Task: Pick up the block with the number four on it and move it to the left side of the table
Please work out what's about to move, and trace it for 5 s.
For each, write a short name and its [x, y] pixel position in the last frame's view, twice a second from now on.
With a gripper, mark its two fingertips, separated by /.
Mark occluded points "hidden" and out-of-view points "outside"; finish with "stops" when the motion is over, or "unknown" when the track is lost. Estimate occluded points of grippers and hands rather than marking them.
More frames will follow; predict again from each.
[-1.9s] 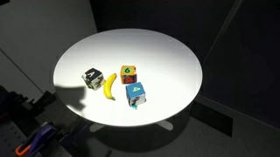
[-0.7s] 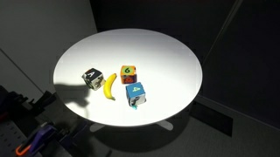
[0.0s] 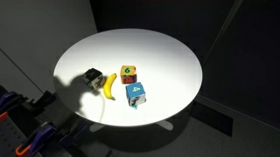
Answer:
gripper: outside [63, 13]/[47, 4] [81, 29]/[64, 19] [93, 38]/[73, 29] [107, 43]/[84, 34] [119, 40]/[94, 33] [119, 40]/[94, 34] [119, 40]/[94, 34] [126, 46]/[102, 42] [135, 58]/[112, 58] [146, 66]/[124, 68]

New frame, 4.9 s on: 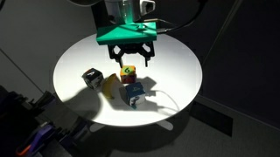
gripper: [145, 66]/[123, 67] [148, 69]/[127, 71] [149, 69]/[129, 72] [146, 73]/[127, 76] [146, 80]/[127, 84] [145, 80]/[129, 85] [146, 83]/[130, 88] [147, 82]/[130, 87] [147, 82]/[130, 86] [145, 85]/[127, 88] [144, 85]/[126, 88]

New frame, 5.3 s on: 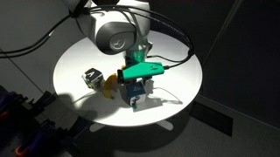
blue number four block: [136, 94] [136, 94] [135, 94] [135, 95] [134, 94] [130, 89] [126, 82] [119, 74] [115, 66] [113, 62] [111, 62]
gripper: [144, 85]/[126, 88] [144, 85]/[126, 88] [144, 87]/[127, 90] [141, 89]/[131, 90] [137, 89]/[132, 89] [133, 83]/[130, 83] [129, 77]/[126, 76] [121, 69]/[118, 68] [116, 61]/[113, 60] [114, 58]/[112, 57] [114, 58]/[112, 57]

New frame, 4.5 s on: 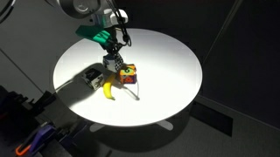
blue number four block: [113, 62] [111, 62] [109, 62] [103, 59] [97, 57] [97, 58] [98, 60] stops
gripper: [114, 58]/[112, 57] [114, 58]/[112, 57] [110, 58]/[108, 57] [104, 55]/[101, 54] [97, 53]/[95, 52] [98, 55]/[96, 54] [100, 58]/[97, 55] [101, 59]/[93, 52] [100, 56]/[90, 50] [97, 55]/[86, 50] [92, 55]/[79, 51]

